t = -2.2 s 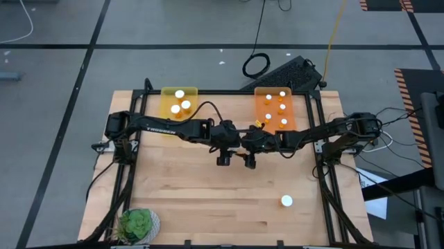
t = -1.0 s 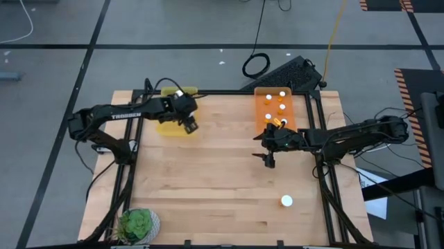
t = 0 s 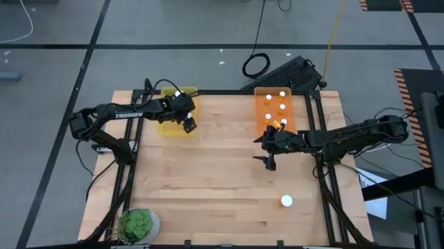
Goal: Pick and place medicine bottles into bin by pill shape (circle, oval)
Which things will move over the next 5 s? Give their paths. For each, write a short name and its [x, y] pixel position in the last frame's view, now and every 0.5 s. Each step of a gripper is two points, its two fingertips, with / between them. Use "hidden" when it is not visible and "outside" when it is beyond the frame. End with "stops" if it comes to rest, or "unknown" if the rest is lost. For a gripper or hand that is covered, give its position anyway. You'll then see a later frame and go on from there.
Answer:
amber bottle with white cap: [285, 201] [285, 201] [285, 201] [285, 201] [285, 201] [285, 201] [285, 201] [284, 201] [277, 197] [261, 184] [242, 166]
robot's left gripper: [186, 109]/[192, 119] [186, 107]/[193, 118] [190, 111]/[196, 122] [201, 121]/[207, 132] [202, 132]/[209, 144] [211, 144]/[216, 157] [212, 144]/[218, 156] [212, 142]/[218, 155] [212, 142]/[218, 155] [212, 138]/[218, 151] [213, 144]/[217, 158]
robot's right gripper: [253, 156]/[253, 142] [259, 160]/[259, 146] [278, 174]/[278, 160] [293, 184]/[293, 170] [296, 198]/[294, 184] [292, 205]/[289, 191] [290, 210]/[285, 196] [285, 208]/[282, 199] [279, 204]/[277, 196] [257, 194]/[257, 185] [236, 171]/[237, 163]

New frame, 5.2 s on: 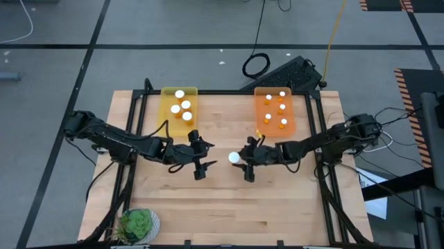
amber bottle with white cap: [234, 158] [234, 156] [235, 154] [235, 154] [235, 154] hidden hidden hidden hidden [175, 124] [175, 125]
robot's left gripper: [215, 146]/[217, 161] [227, 144]/[228, 163] [234, 141]/[234, 159] [236, 146]/[236, 160] [236, 148]/[236, 158] [232, 148]/[232, 158] [214, 134]/[215, 146] [187, 117]/[191, 127] [176, 115]/[181, 123] [174, 118]/[179, 126] [173, 119]/[178, 126]
robot's right gripper: [233, 164]/[234, 156] [233, 159]/[234, 151] [233, 158]/[234, 150] [232, 157]/[233, 150] [232, 158]/[233, 149] [235, 159]/[236, 144] [249, 158]/[250, 144] [254, 163]/[255, 149] stops

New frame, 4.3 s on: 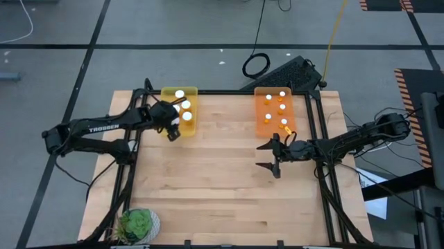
robot's left gripper: [175, 117]/[179, 125] [173, 119]/[178, 126] [172, 118]/[179, 127] [172, 112]/[179, 122] [180, 129]/[181, 135] [183, 142]/[183, 143] [180, 149]/[180, 149] [177, 149]/[177, 150] [177, 150]/[177, 151] [176, 154]/[176, 155] [174, 152]/[174, 152]
robot's right gripper: [255, 163]/[256, 149] [256, 163]/[256, 149] [256, 162]/[256, 153] [257, 159]/[257, 159] [268, 156]/[268, 156] [273, 154]/[273, 154] [277, 152]/[277, 152] stops

